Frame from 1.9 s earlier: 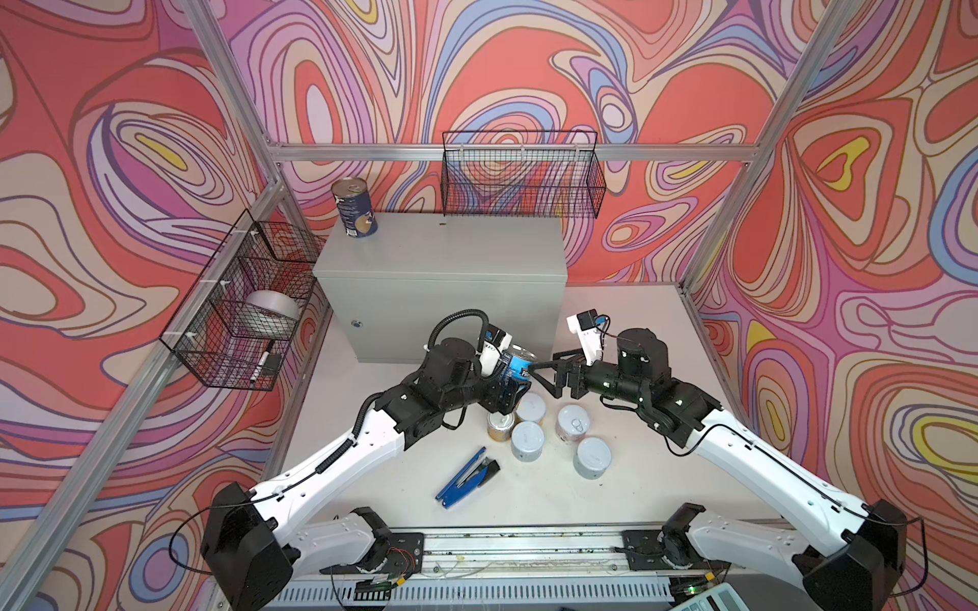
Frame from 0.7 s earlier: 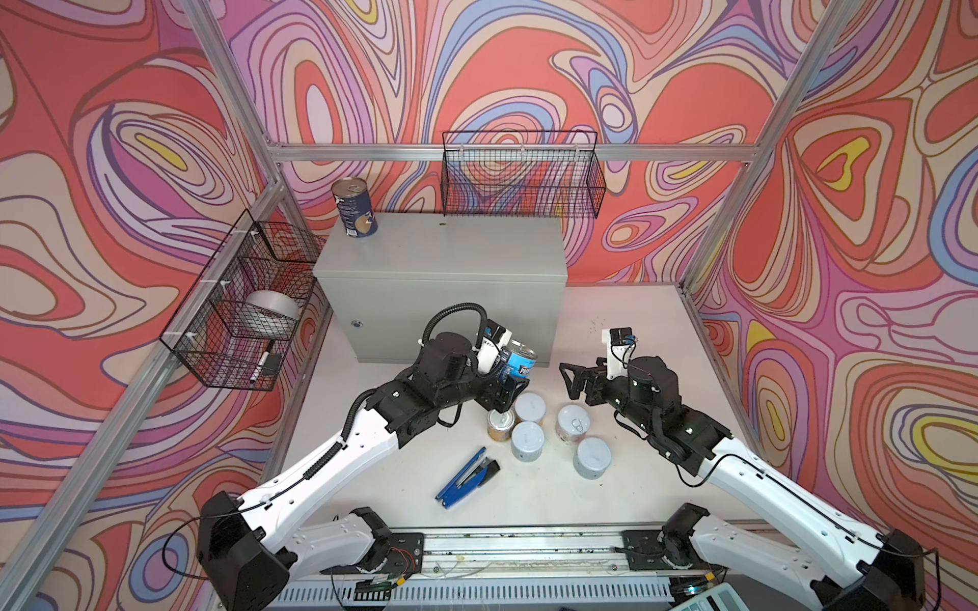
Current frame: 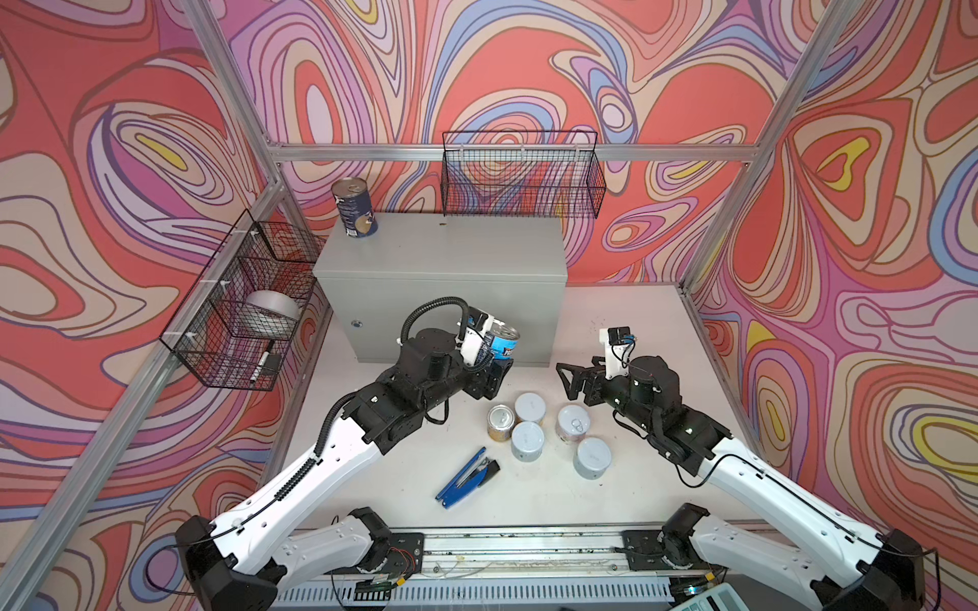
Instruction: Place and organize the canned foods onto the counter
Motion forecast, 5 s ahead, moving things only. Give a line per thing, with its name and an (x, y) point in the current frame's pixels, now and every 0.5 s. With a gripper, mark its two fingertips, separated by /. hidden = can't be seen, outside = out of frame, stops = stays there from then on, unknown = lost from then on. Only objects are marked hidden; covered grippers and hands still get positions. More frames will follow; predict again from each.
blue labeled can: (501, 344) (481, 308) (450, 275) (413, 240) (387, 222) (374, 217) (376, 223) (373, 225) (370, 223) (363, 223) (358, 224)
robot's left gripper: (477, 340)/(511, 360) (459, 305)/(497, 326) (421, 279)/(463, 293) (389, 237)/(433, 246) (350, 226)/(394, 228) (347, 222)/(390, 224) (353, 232)/(395, 234) (348, 226)/(390, 228) (347, 226)/(388, 227) (334, 226)/(374, 226) (333, 228)/(373, 226)

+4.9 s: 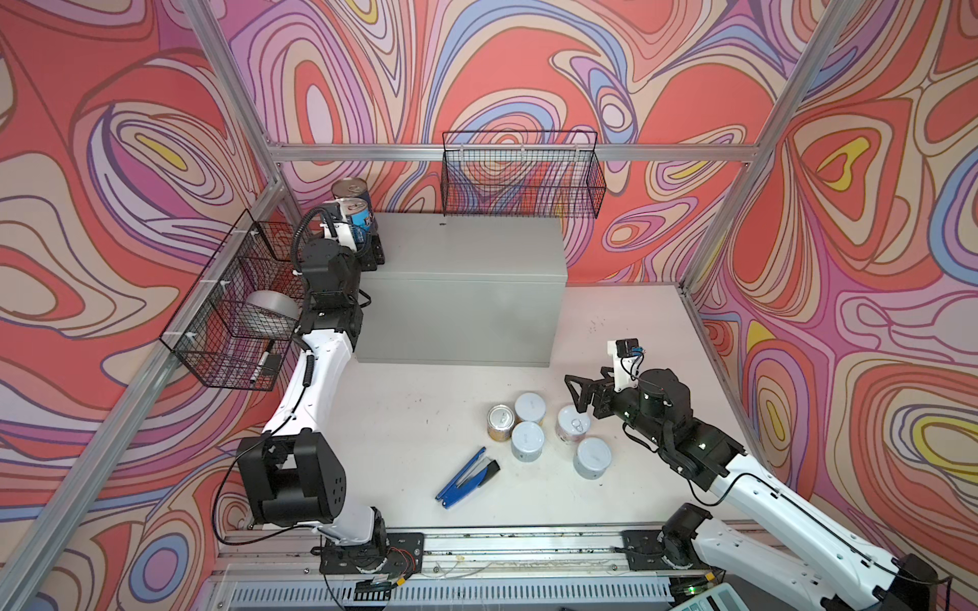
robot's left gripper: (332, 227)/(373, 225) (333, 229)/(372, 226) (334, 227)/(373, 224) (335, 225)/(374, 222) (333, 235)/(377, 231) (327, 245)/(373, 239) (320, 262)/(368, 255) (311, 290)/(363, 282) (327, 321)/(374, 311) (368, 372)/(406, 362) (389, 397)/(422, 385)
robot's right gripper: (566, 377)/(600, 370) (566, 379)/(600, 372) (563, 380)/(597, 374) (561, 379)/(596, 373) (561, 376)/(596, 372) (560, 376)/(594, 371) (561, 374)/(595, 370) (559, 376)/(593, 371) (552, 382)/(584, 376) (534, 389)/(563, 385) (494, 401)/(526, 392)

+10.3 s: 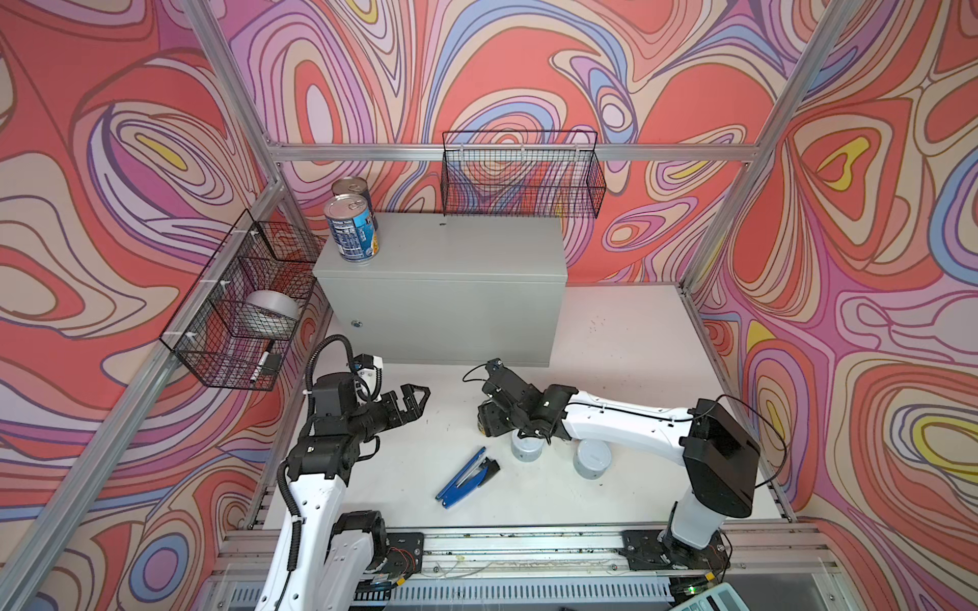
small yellow can: (492, 420) (491, 415) (501, 409) (512, 403) (520, 401) (526, 400) stops
robot's left gripper: (397, 402)/(428, 391) (400, 403)/(431, 393) (412, 401)/(444, 396) (459, 400)/(491, 409) (496, 393)/(527, 412) (504, 388)/(534, 409) (509, 387)/(537, 411) (511, 388)/(537, 414) (517, 386)/(543, 413) (524, 394)/(542, 414) (525, 392)/(541, 411)
robot's right gripper: (480, 417)/(505, 408) (481, 412)/(506, 404) (491, 401)/(515, 396) (507, 393)/(529, 390) (521, 390)/(541, 389) (522, 395)/(539, 393) stops

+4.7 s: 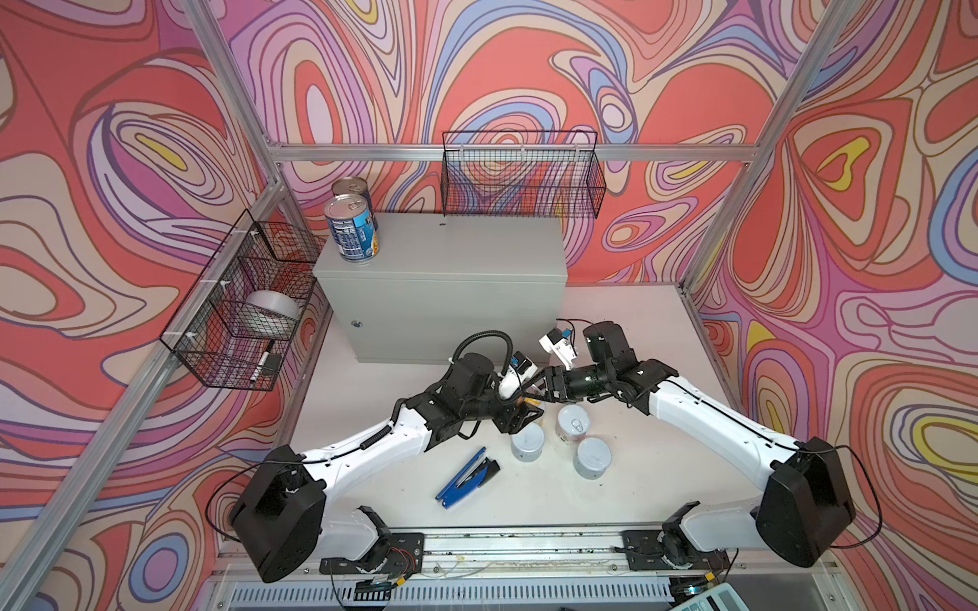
small yellow can: (529, 399) (527, 396) (516, 379) (493, 331) (453, 254) (423, 208) (423, 207) (426, 208) (424, 208) (417, 211) (416, 212)
robot's left gripper: (525, 393)/(541, 412) (524, 390)/(541, 408) (513, 381)/(533, 397) (486, 320)/(513, 333) (436, 239)/(472, 249) (397, 192)/(433, 195) (407, 211)/(437, 214) (411, 211)/(440, 216) (412, 208)/(439, 212) (399, 204)/(426, 207) (392, 202)/(420, 204)
robot's right gripper: (520, 392)/(533, 393) (518, 389)/(533, 391) (528, 389)/(543, 386) (543, 383)/(559, 373) (547, 392)/(564, 380) (549, 394)/(567, 381) (548, 395)/(568, 384) (549, 400)/(570, 390) stops

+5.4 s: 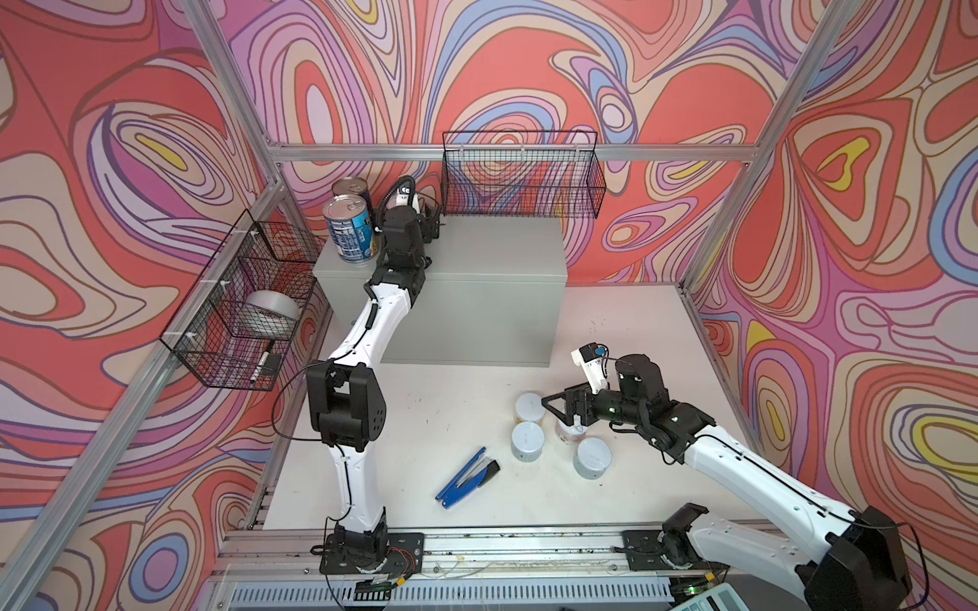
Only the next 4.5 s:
robot's left gripper: (384, 203)/(426, 204) (387, 208)/(429, 208) (384, 217)/(427, 217) (380, 234)/(424, 230) (393, 252)/(440, 248) (395, 295)/(441, 289) (413, 353)/(455, 352) (423, 351)/(465, 351) (420, 361)/(461, 362) (410, 380)/(453, 387)
robot's right gripper: (543, 401)/(565, 392) (542, 401)/(564, 392) (544, 400)/(564, 391) (544, 400)/(565, 389) (542, 395)/(562, 386) (539, 392)/(561, 385) (541, 383)/(568, 382) (540, 378)/(569, 378) (545, 393)/(573, 391) (538, 398)/(563, 397)

